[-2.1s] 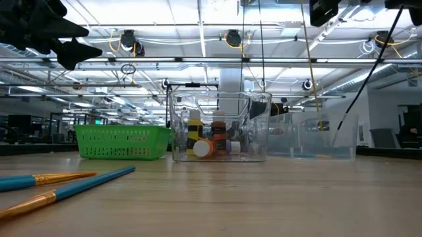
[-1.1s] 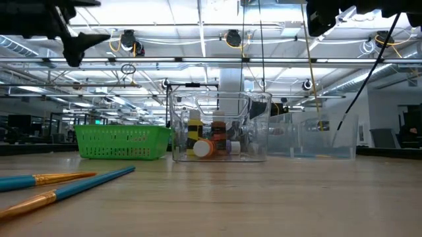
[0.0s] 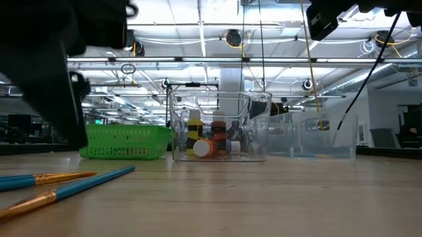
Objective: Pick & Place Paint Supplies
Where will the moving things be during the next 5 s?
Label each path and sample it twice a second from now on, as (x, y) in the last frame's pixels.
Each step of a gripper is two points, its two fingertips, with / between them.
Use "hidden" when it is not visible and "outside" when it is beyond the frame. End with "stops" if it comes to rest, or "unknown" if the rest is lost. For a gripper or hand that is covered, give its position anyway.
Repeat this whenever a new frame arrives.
blue paintbrush: (15, 178) (15, 178) (15, 178) (15, 178) (15, 178) (15, 178) (57, 109) (106, 48) (180, 20) (213, 13) (216, 15)
robot's left gripper: (84, 147)/(71, 126) (70, 180)/(68, 178) (77, 177)/(76, 177) (72, 196)/(70, 202) (65, 199)/(67, 202) (55, 203)/(55, 204) (82, 141)/(82, 141) outside outside outside outside
robot's right gripper: outside outside outside outside outside outside outside outside outside outside/(211, 10) outside

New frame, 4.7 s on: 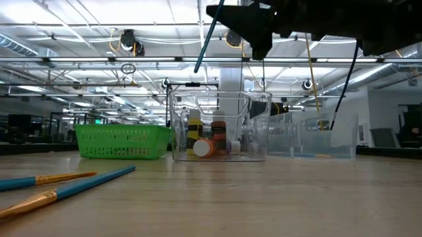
blue paintbrush: (216, 16) (216, 14) (268, 50) (298, 108) (307, 148) (309, 155) stops
blue paintbrush: (20, 182) (20, 182) (20, 182) (20, 182) (20, 182) (20, 182) (20, 182) (30, 180) (46, 146) (99, 65) (173, 15)
thin blue paintbrush: (65, 187) (65, 187) (65, 187) (65, 187) (65, 187) (65, 187) (65, 187) (76, 187) (127, 196) (198, 212) (216, 218)
flat-tipped blue paintbrush: (63, 192) (63, 192) (63, 192) (63, 192) (63, 192) (63, 192) (63, 192) (74, 192) (124, 202) (199, 221) (221, 227)
robot's left gripper: outside outside outside (167, 40)/(171, 21) (168, 43)/(172, 23) (102, 90)/(82, 60) (60, 198)/(43, 204) (60, 200)/(57, 202) (68, 179)/(68, 179) (150, 26)/(150, 26) outside
robot's right gripper: outside/(206, 12) outside (251, 16)/(251, 16) (295, 102)/(295, 102) (288, 101)/(294, 106) outside/(272, 10) outside outside outside outside outside

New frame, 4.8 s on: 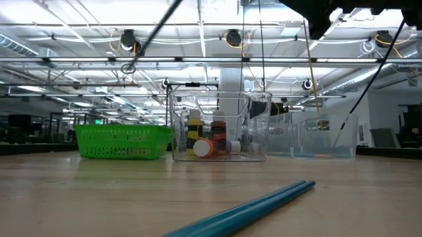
blue paintbrush: (167, 14) (181, 17) (195, 19) (207, 20) (220, 24) (271, 58) (311, 96) (318, 117) (312, 145) (310, 155) (310, 155)
robot's left gripper: outside outside outside outside outside outside (196, 10)/outside (196, 11)/outside (196, 11)/outside (194, 15)/outside (208, 34)/outside
robot's right gripper: outside outside outside outside outside (279, 9)/(279, 9) (306, 69)/(306, 69) (305, 78)/(305, 79) (300, 77)/(304, 81) (281, 4)/(276, 23) outside

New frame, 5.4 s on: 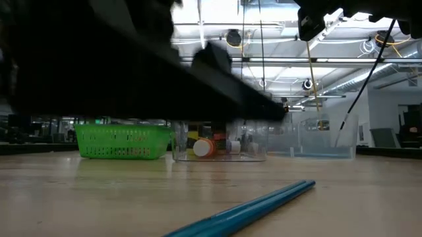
thin blue paintbrush: (216, 218) (222, 213) (190, 196) (132, 172) (125, 169) (119, 165) (119, 165) (119, 165) (119, 165) (120, 165) (102, 110)
flat-tipped blue paintbrush: (221, 227) (238, 226) (244, 226) (243, 226) (207, 207) (172, 188) (165, 184) stops
robot's left gripper: (283, 100)/(229, 89) (259, 215)/(237, 236) (214, 183)/(211, 185) (282, 105)/(280, 104) outside (231, 141)/(227, 141) (127, 52)/(126, 51) (74, 153)/(74, 154) (63, 178)/(60, 180) (49, 189)/(49, 190) (32, 122)/(32, 122)

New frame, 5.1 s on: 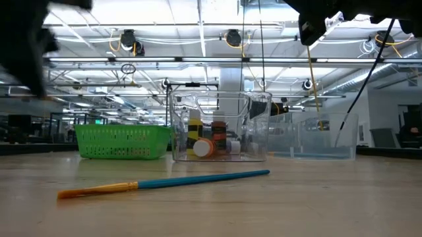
thin blue paintbrush: (98, 96) (157, 43) (158, 36) (160, 28) (159, 28) (158, 28) (179, 41) (264, 14) (294, 71) (314, 125) (315, 155)
robot's left gripper: (40, 102)/(40, 101) (97, 45)/(97, 45) (100, 33)/(100, 33) (100, 33)/(100, 33) (100, 32)/(100, 32) (100, 32)/(100, 32) outside outside outside (146, 2)/outside (145, 3)/outside
robot's right gripper: outside outside/(228, 16) (222, 18)/(214, 48) (222, 16)/(215, 39) (220, 24)/(217, 35) (219, 27)/(219, 28) (230, 35)/(230, 35) (300, 4)/(300, 4) (332, 60)/(332, 60) (320, 98)/(323, 99) (282, 65)/(288, 71)

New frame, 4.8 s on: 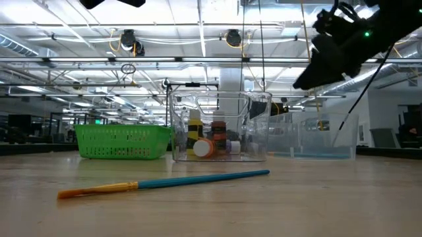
flat-tipped blue paintbrush: (164, 183) (164, 183) (164, 183) (169, 183) (190, 164) (185, 75) (203, 22) (207, 19) (207, 20) (208, 22) (209, 31)
robot's left gripper: (145, 2)/outside (124, 15)/outside (94, 200)/(54, 214) (116, 199)/(106, 208) (90, 214)/(89, 215) (132, 66)/(132, 66) (157, 16)/(157, 16) (163, 26)/(163, 26) stops
robot's right gripper: (296, 87)/(304, 88) (279, 25)/(278, 40) (279, 22)/(279, 38) (279, 23)/(279, 38) (279, 23)/(279, 38) (285, 10)/(280, 29) outside/(273, 14) outside/(251, 9) (258, 0)/(248, 16) (255, 7)/(251, 12) (252, 33)/(252, 33)

